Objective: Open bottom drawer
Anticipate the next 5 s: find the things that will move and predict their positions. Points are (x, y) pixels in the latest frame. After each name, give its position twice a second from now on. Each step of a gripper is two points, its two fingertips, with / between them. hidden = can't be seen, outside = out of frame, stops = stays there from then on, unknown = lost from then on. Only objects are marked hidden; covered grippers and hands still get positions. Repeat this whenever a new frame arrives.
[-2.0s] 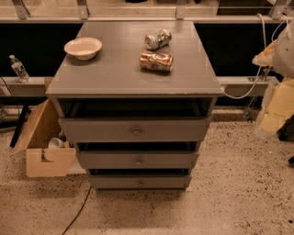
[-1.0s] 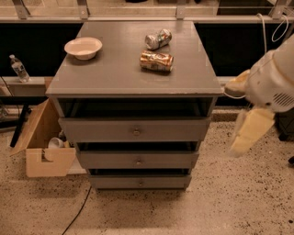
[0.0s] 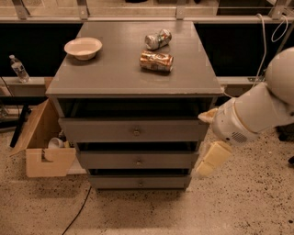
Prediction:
robot gripper with yellow fingers: (199, 117)/(198, 176) (191, 129)/(187, 184) (183, 143)/(178, 190) (179, 147)/(176, 194) (171, 156)/(170, 203) (164, 165)/(165, 210) (164, 172)/(164, 215) (168, 178)/(167, 217) (170, 181)/(168, 217) (170, 181)/(168, 216) (167, 178)/(166, 213)

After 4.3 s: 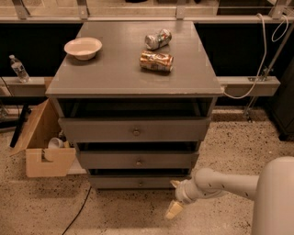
gray wooden drawer with knob: (140, 179) (140, 179) (140, 179) (140, 179) (140, 179) (140, 179) (140, 179) (139, 181) (139, 185) stops
robot gripper with yellow fingers: (171, 182)/(168, 217) (168, 179)/(167, 214) (165, 176)/(165, 211) (163, 172)/(163, 207) (162, 169)/(161, 201) (162, 169)/(161, 200) (161, 171)/(160, 196) (166, 177)/(166, 191) (168, 184)/(168, 193) (169, 188)/(169, 196) (169, 188)/(169, 196)

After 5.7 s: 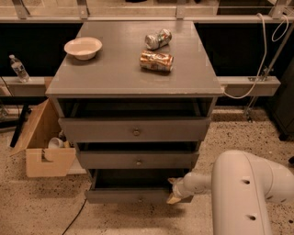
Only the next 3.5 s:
gray wooden drawer with knob: (139, 186) (139, 186) (139, 186) (139, 192) (139, 201) stops
robot gripper with yellow fingers: (168, 179)/(169, 202) (166, 180)/(170, 215) (165, 187)/(172, 217) (167, 196)/(173, 218) (170, 214)/(175, 225) (170, 212)/(174, 224) (170, 212)/(174, 224) (171, 210)/(175, 221)

